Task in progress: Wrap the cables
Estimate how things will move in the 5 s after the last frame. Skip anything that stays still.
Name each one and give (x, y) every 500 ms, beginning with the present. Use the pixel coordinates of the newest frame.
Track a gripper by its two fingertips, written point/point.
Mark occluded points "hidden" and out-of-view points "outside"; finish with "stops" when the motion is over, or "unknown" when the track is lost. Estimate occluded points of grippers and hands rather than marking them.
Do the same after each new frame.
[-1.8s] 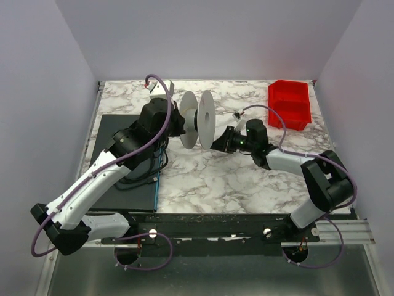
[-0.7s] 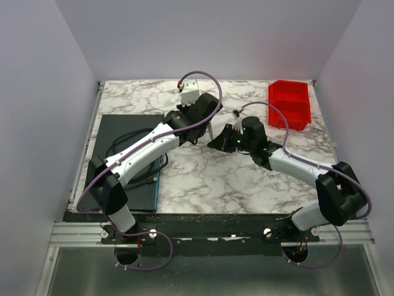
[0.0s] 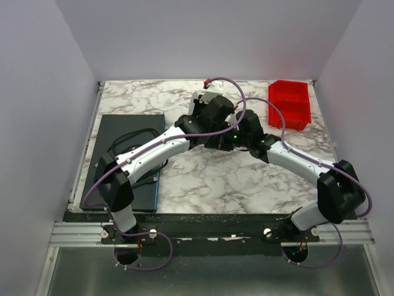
robot's left gripper: (198, 110)/(198, 110) (196, 116)/(196, 116) (195, 118)/(195, 118) (195, 118)/(195, 118) (192, 112)/(192, 112) (193, 112)/(193, 112) (193, 112)/(193, 112) (192, 113)/(192, 113) (193, 109)/(193, 109) (197, 109)/(197, 109) (205, 111)/(205, 111)
robot's right gripper: (206, 144)/(207, 144) (201, 146)/(203, 146) (206, 148)/(209, 149) (214, 149)/(219, 151) (212, 140)/(217, 144) (207, 138)/(209, 143) (206, 139)/(207, 143) (209, 144)/(209, 144) (216, 137)/(216, 137) (224, 133)/(224, 133) (221, 128)/(221, 128)

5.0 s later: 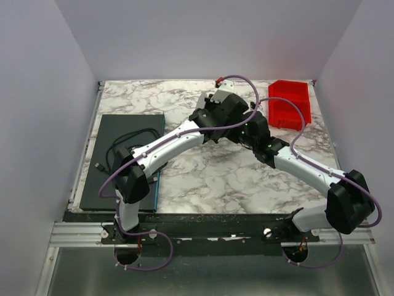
white cable spool: (209, 115) (206, 120) (206, 125) (207, 130) (207, 135) (207, 140) (205, 142) stops
robot's left gripper: (205, 111)/(205, 111) (202, 112)/(202, 112) (205, 121)/(205, 121) (210, 122)/(210, 122) (218, 133)/(219, 136) (217, 148)/(222, 154) (215, 154)/(219, 158) (213, 156)/(217, 159) (213, 156)/(217, 160) (212, 150)/(228, 164) (204, 120)/(226, 129)
robot's right gripper: (221, 128)/(221, 128) (219, 128)/(219, 128) (220, 125)/(220, 125) (222, 124)/(222, 124) (223, 138)/(223, 138) (221, 148)/(221, 148) (219, 149)/(219, 149) (222, 146)/(224, 148) (229, 145)/(231, 148) (233, 142)/(238, 148) (239, 126)/(249, 136)

